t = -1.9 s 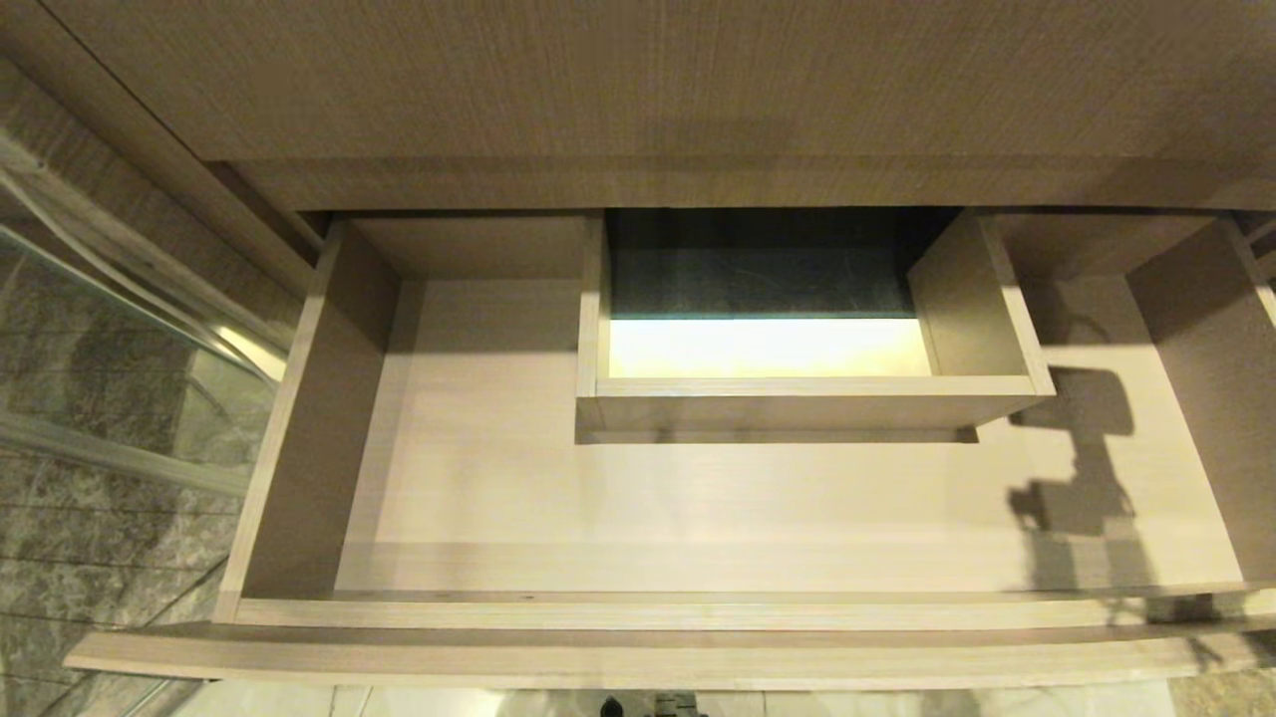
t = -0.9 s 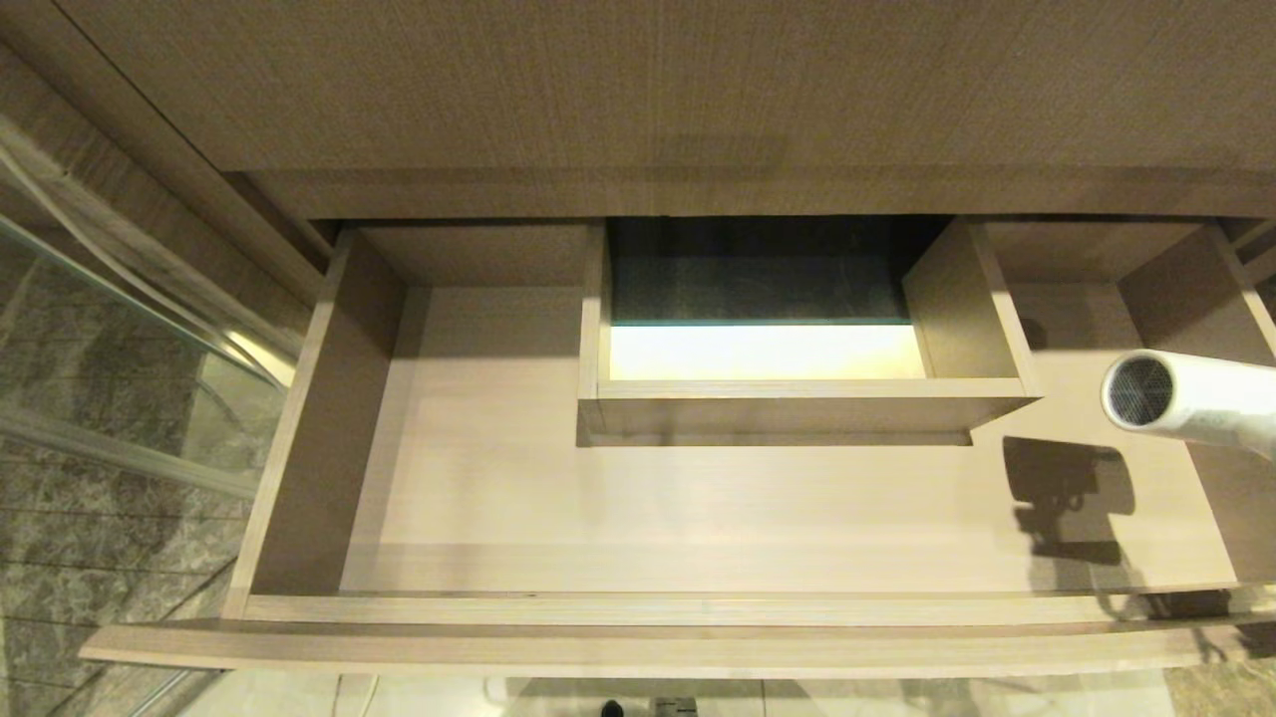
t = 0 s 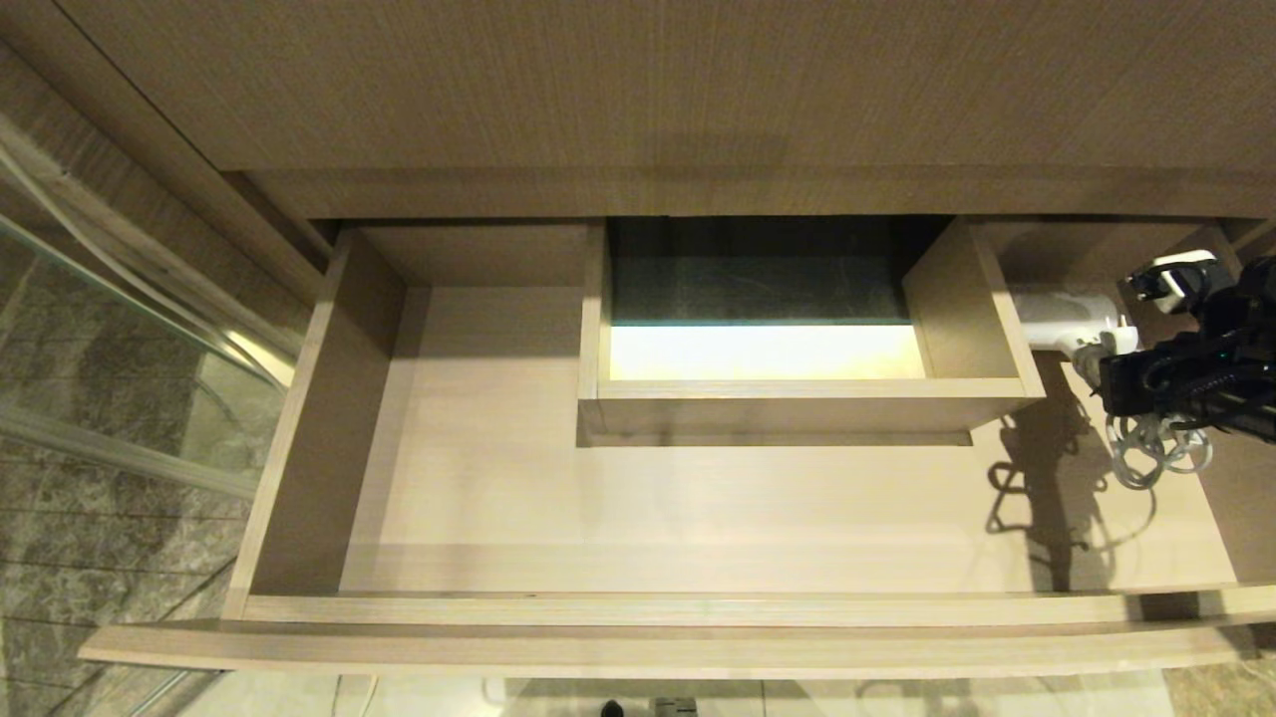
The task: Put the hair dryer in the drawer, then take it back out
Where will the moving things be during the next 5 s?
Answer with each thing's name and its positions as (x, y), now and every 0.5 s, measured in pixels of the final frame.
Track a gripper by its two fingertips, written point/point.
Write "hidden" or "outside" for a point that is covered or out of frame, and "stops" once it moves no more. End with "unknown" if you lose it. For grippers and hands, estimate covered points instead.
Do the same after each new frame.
light wooden drawer: (744, 454) (744, 454) (744, 454) (744, 454) (744, 454) (744, 454) (744, 454) (744, 454) (744, 454) (744, 454) (744, 408)
white hair dryer: (1095, 363) (1078, 360) (1067, 358) (1067, 358) (1067, 358) (1067, 358) (1067, 358) (1067, 358) (1067, 358) (1067, 358) (1053, 324)
robot's right gripper: (1099, 359)/(1122, 355) (1067, 383)/(1086, 380) (1056, 382)/(1110, 372) (1075, 375)/(1169, 357) (1193, 392)/outside outside outside outside outside outside outside

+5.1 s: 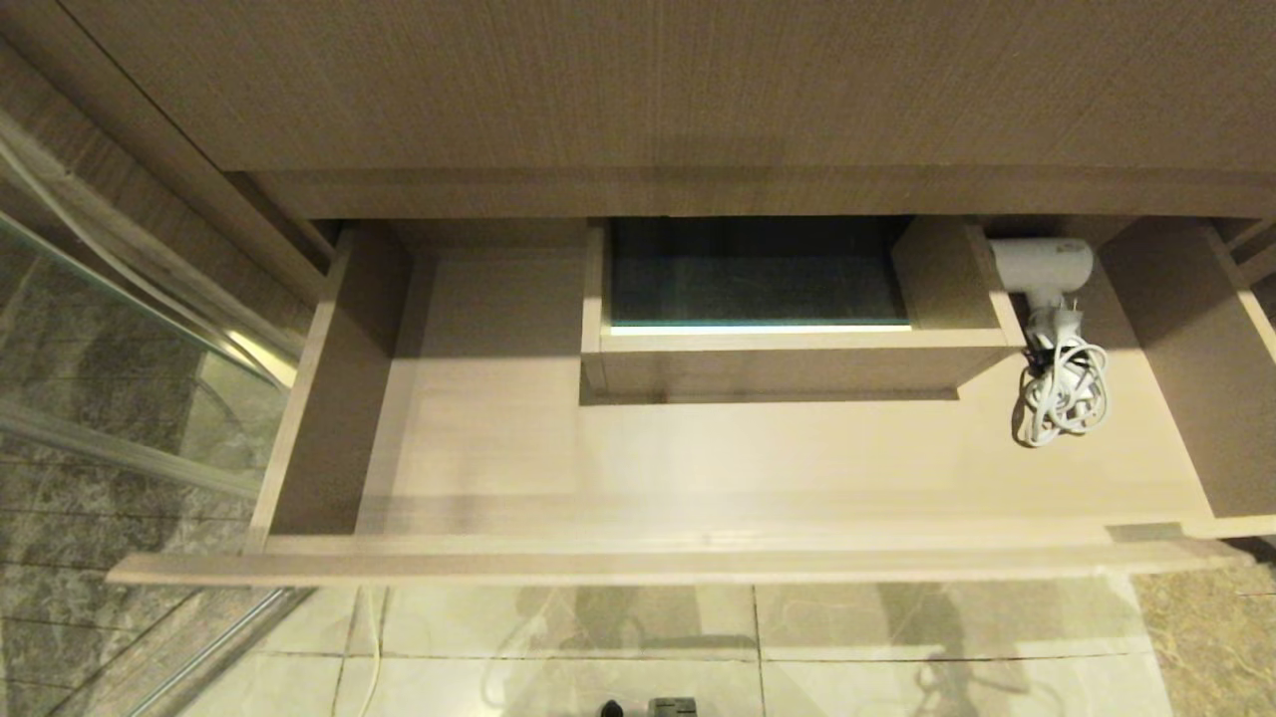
light wooden drawer: (744, 400) (747, 305) (750, 262) (752, 234) stops
white hair dryer: (1051, 319) (1013, 237) hidden hidden hidden hidden hidden hidden hidden hidden hidden
robot's right gripper: outside (1232, 303)/(1236, 302) outside outside outside outside outside outside outside outside outside

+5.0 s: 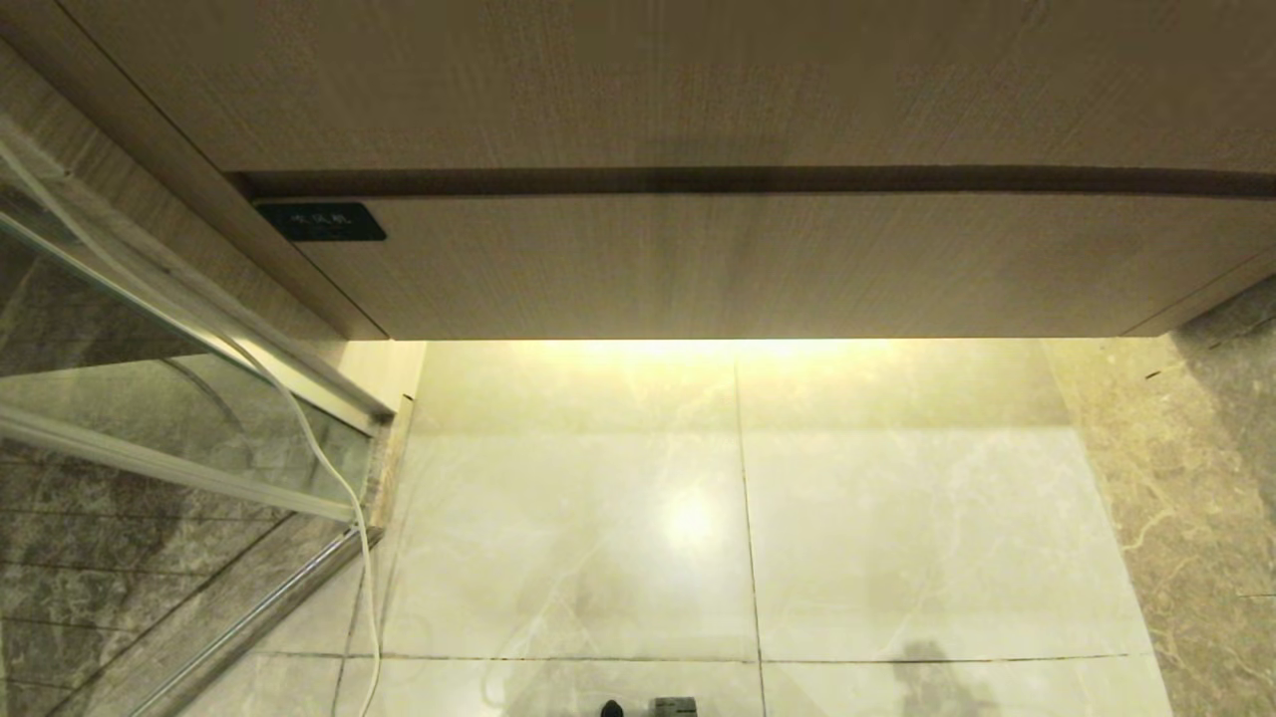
robot's right gripper: outside (1220, 463)/(1223, 462) (1071, 383)/(1073, 381) (992, 393)/(1030, 350) (941, 367)/(999, 303) (941, 412)/(988, 318) (977, 403)/(1017, 275) (953, 379)/(988, 252) (925, 340)/(958, 215) (896, 318)/(930, 204) (887, 297)/(922, 186)

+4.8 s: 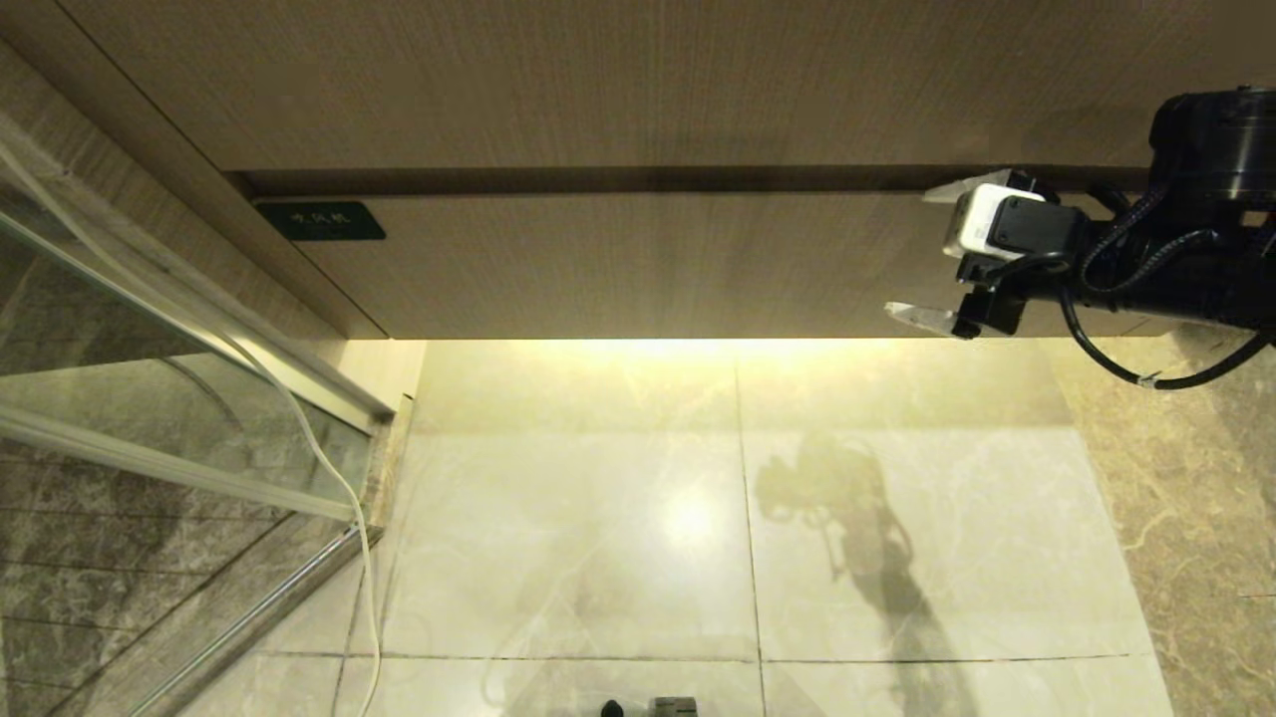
light wooden drawer: (752, 229) (752, 229) (752, 229) (752, 229) (751, 237) (750, 269) (748, 300) (744, 373) (744, 412) (744, 441) (744, 470)
white hair dryer: hidden hidden hidden hidden hidden hidden (1009, 237) (1041, 302) (1057, 335) (1067, 359) (1077, 382)
robot's right gripper: (885, 299)/(919, 189) (893, 292)/(930, 179) (888, 285)/(925, 173) (874, 283)/(909, 176) (867, 334)/(890, 235) (896, 392)/(909, 297) (941, 429)/(951, 325) (1088, 560)/(1070, 424) (1224, 579)/(1254, 443) outside outside

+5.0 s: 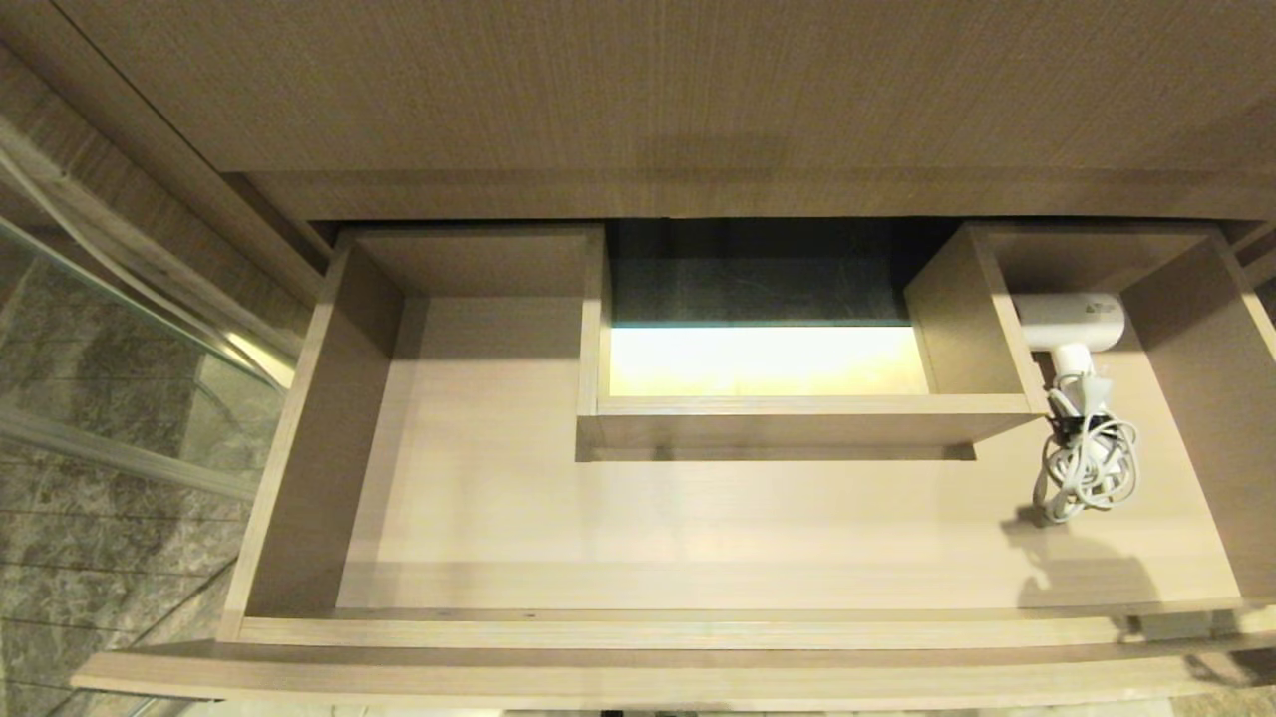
robot's right gripper: outside outside outside outside (1252, 326)/outside (1150, 358)/(1263, 361) (1047, 358)/(1142, 362) (1019, 358)/(1109, 361) (1009, 364)/(1096, 368) (998, 356)/(1082, 360) (1017, 362)/(1062, 364)

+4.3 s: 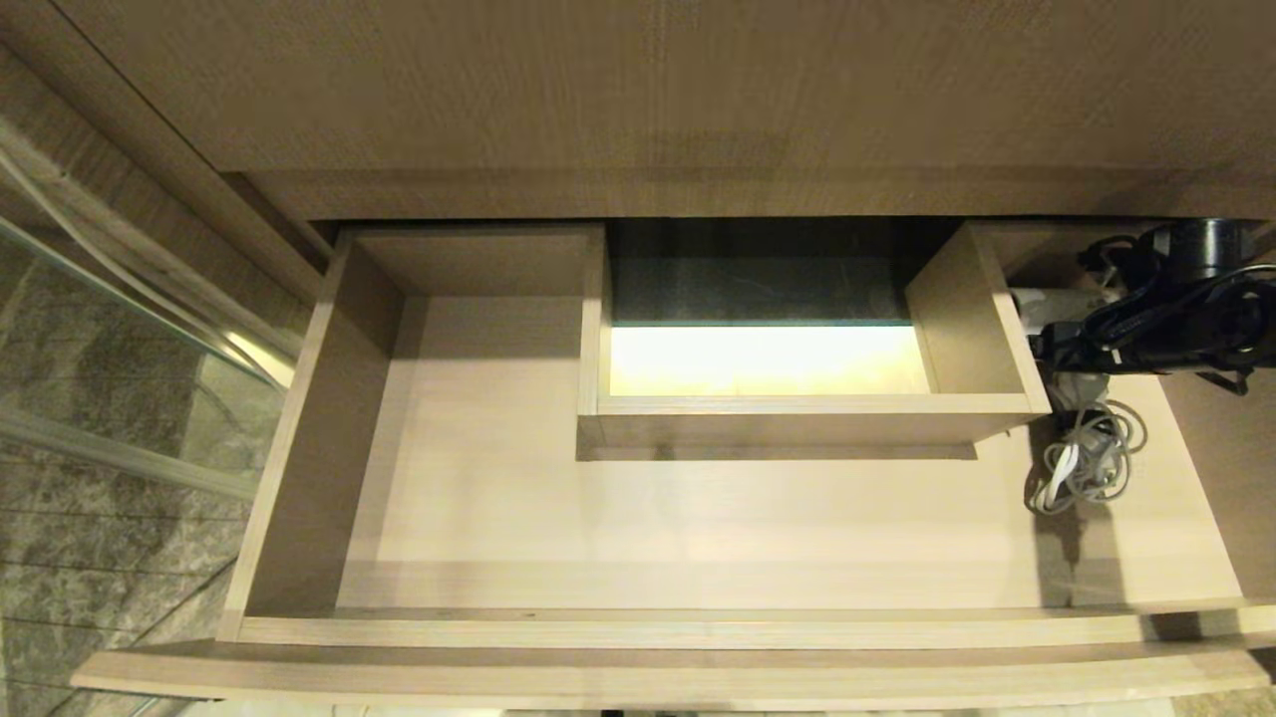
white hair dryer: (1071, 376) (1076, 366) (1081, 356) (1092, 345) (1139, 323) (1195, 298) (1246, 283) (1272, 207) hidden hidden hidden
robot's right gripper: (1001, 360)/(1086, 363) (1009, 360)/(1068, 363) (1031, 358)/(1060, 360) (1061, 337)/(1093, 337) (1103, 321)/(1139, 319) (1156, 296)/(1197, 291) (1224, 286)/(1271, 278) outside outside outside outside

